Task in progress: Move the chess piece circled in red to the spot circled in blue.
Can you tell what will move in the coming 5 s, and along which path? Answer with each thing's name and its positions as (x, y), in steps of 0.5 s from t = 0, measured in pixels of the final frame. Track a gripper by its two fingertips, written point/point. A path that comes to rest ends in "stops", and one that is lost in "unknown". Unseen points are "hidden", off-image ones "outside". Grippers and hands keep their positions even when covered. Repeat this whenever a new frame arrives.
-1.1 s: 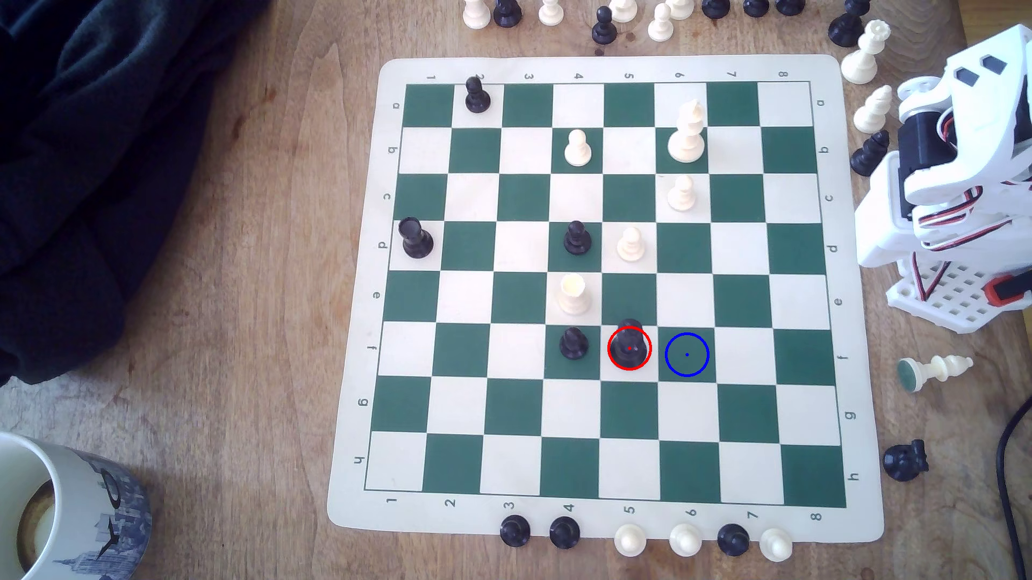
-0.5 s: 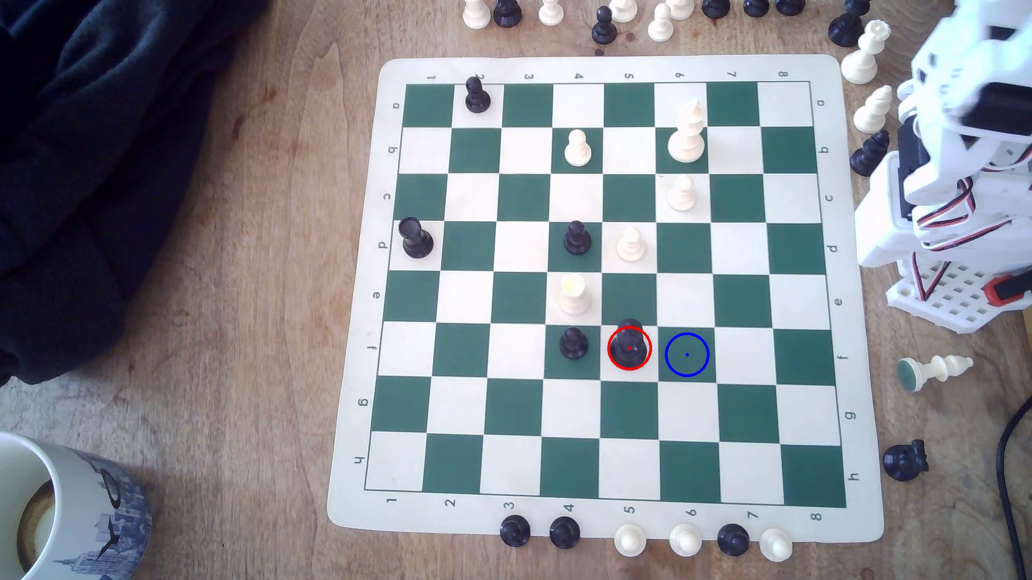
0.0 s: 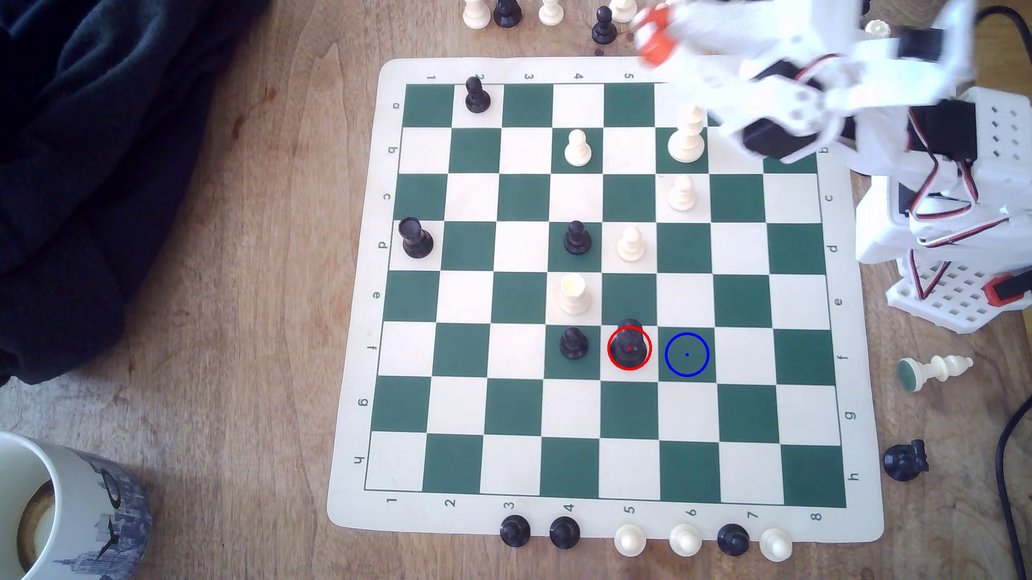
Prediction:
black chess king: (629, 343) (629, 343) (629, 343) (629, 343) (629, 343) (629, 343) (629, 343) (628, 342) (651, 340) (687, 344) (687, 349)
gripper: (631, 54)/(631, 54) (614, 166)/(614, 165) (651, 213)/(651, 211) (658, 294)/(652, 256) (633, 326)/(626, 285) (627, 331)/(621, 299) (630, 345)/(625, 321) (628, 351)/(624, 337) (641, 338)/(638, 323) (695, 345)/(691, 330) (688, 358)/(684, 343)

